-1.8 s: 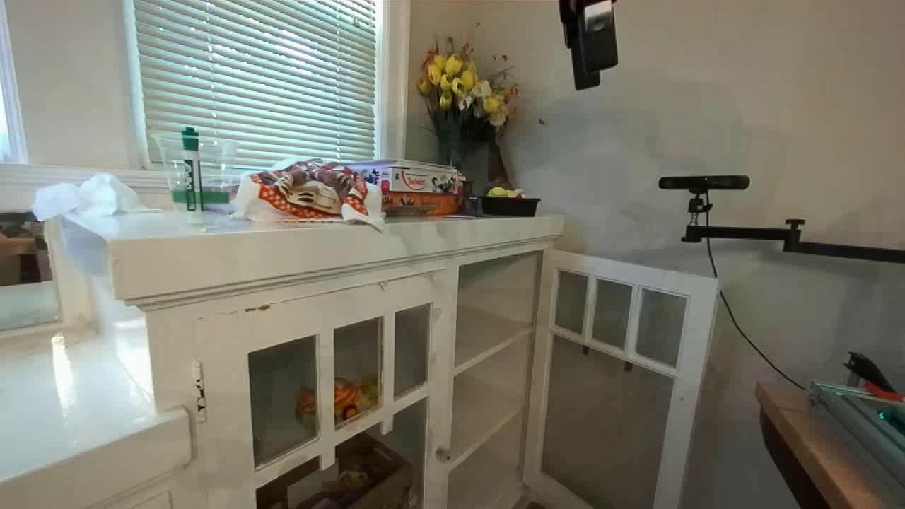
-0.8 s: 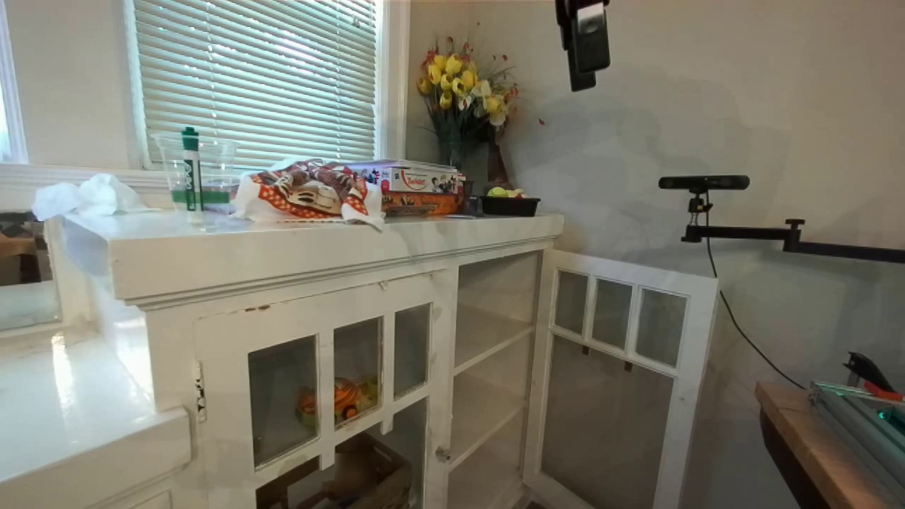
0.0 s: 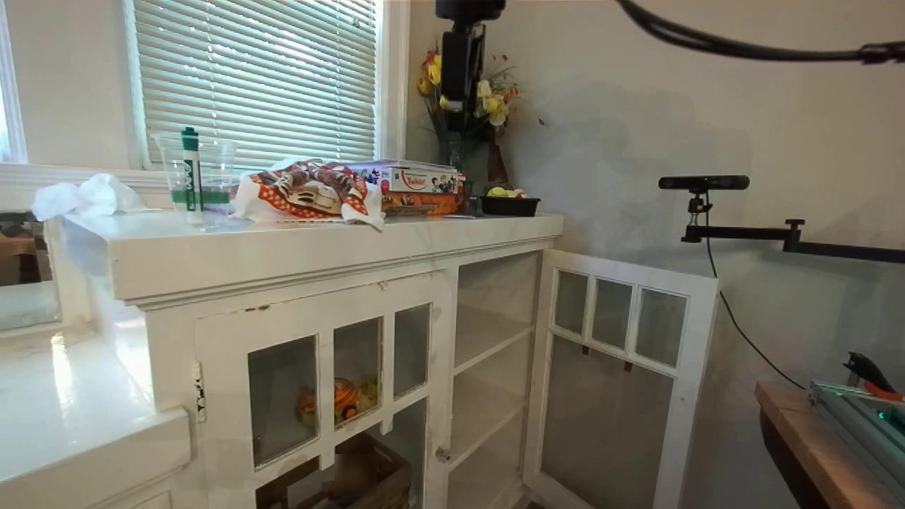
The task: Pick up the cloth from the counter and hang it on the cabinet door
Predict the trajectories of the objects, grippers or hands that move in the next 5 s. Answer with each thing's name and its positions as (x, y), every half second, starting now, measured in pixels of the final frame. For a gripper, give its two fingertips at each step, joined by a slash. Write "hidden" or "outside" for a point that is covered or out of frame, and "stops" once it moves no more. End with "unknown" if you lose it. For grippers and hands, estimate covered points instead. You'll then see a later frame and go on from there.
white cloth with red and brown print: (310, 194) (310, 194) (310, 194) (310, 194) (310, 195) (312, 192) (313, 189) (354, 168) (410, 141) (465, 117) (567, 171)
gripper: (466, 111)/(454, 129) (384, 123)/(370, 143) (346, 156)/(344, 183) (321, 176)/(327, 208) (295, 187)/(299, 218) (293, 187)/(294, 201) (293, 176)/(293, 177) (316, 63)/(316, 64) outside outside outside

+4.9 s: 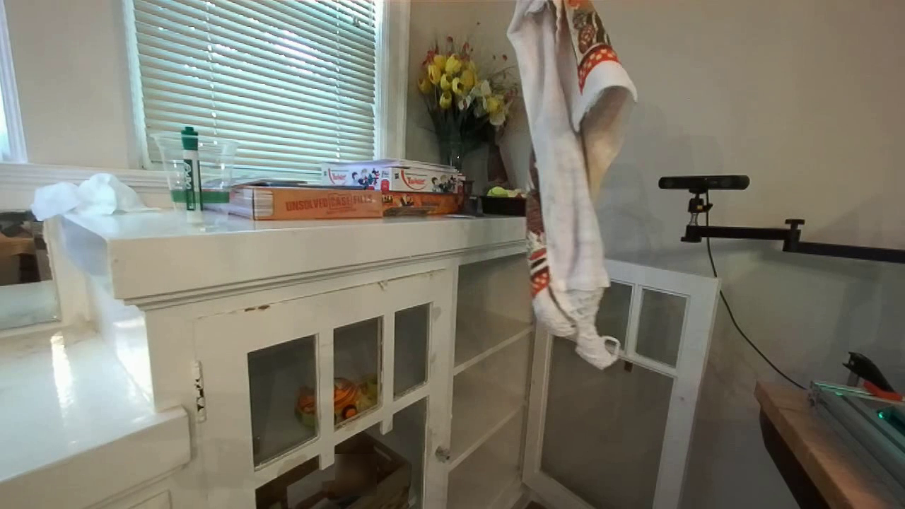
white cloth with red and brown print: (570, 170) (547, 183) (554, 186) (564, 188) (573, 191) (595, 182) (618, 173) (652, 163) (693, 160) (691, 175) (681, 179)
gripper: outside (567, 38)/(566, 38) (552, 50)/(551, 50) (560, 61)/(558, 61) (608, 51)/(607, 52) (645, 70)/(644, 71) (651, 71)/(650, 71) (701, 24)/(699, 24) (718, 37)/(717, 38) (724, 52)/(723, 53) (701, 59)/(700, 60)

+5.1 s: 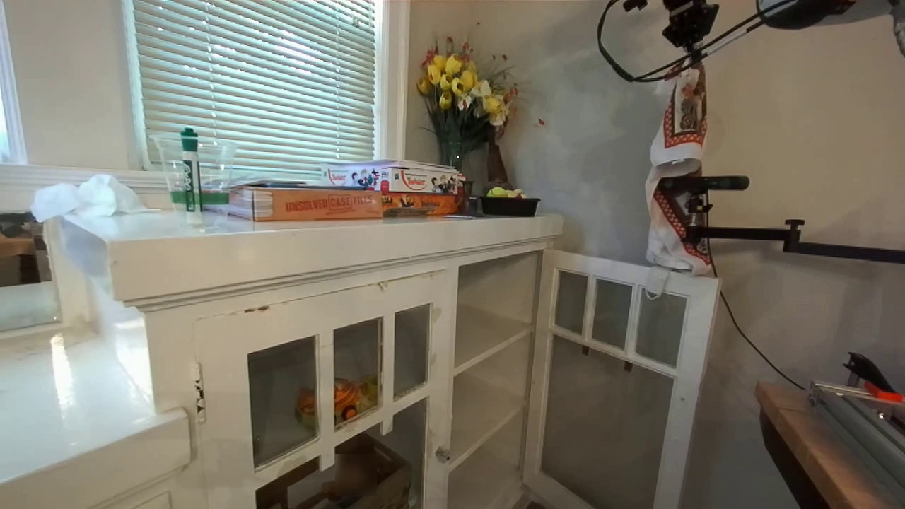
white cloth with red and brown print: (680, 180) (670, 186) (663, 195) (648, 215) (633, 235) (623, 247) (621, 262) (621, 259) (622, 266) (618, 284) (617, 283)
gripper: (698, 60)/(697, 60) (680, 73)/(679, 73) (671, 92)/(670, 92) (665, 114)/(664, 114) (649, 136)/(649, 136) (638, 149)/(637, 149) (635, 166)/(634, 166) (639, 163)/(638, 163) (640, 173)/(639, 173) (633, 198)/(632, 198) (625, 193)/(624, 193)

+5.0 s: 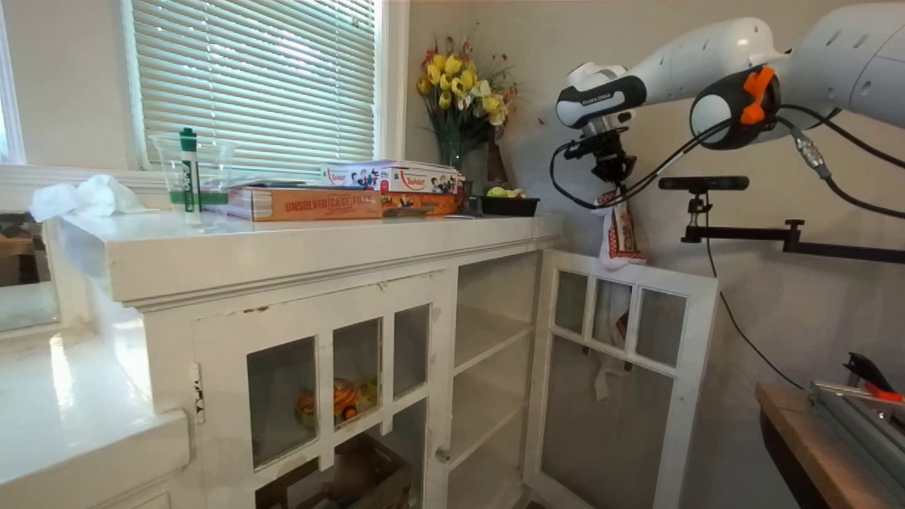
white cloth with red and brown print: (617, 283) (597, 240) (600, 241) (606, 248) (602, 269) (600, 279) (598, 284) (600, 296) (602, 304) stops
gripper: (625, 193)/(624, 193) (605, 150)/(604, 150) (604, 148)/(603, 148) (621, 164)/(620, 165) (607, 188)/(606, 189) (588, 210)/(587, 210) (585, 224)/(577, 227) (592, 192)/(567, 200) (585, 159)/(554, 166) (552, 143)/(524, 145) (523, 106)/(495, 102)

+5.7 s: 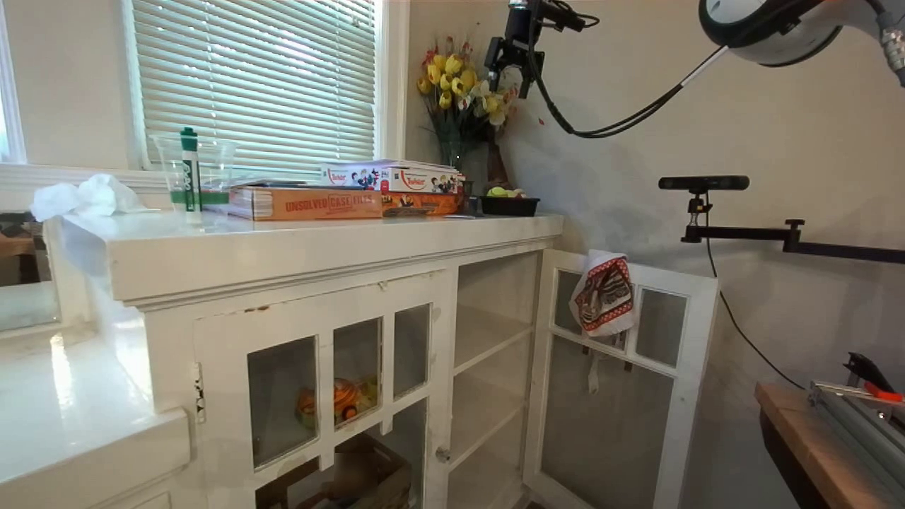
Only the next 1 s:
gripper: (523, 99)/(495, 93) (493, 106)/(467, 90) (496, 107)/(472, 81)

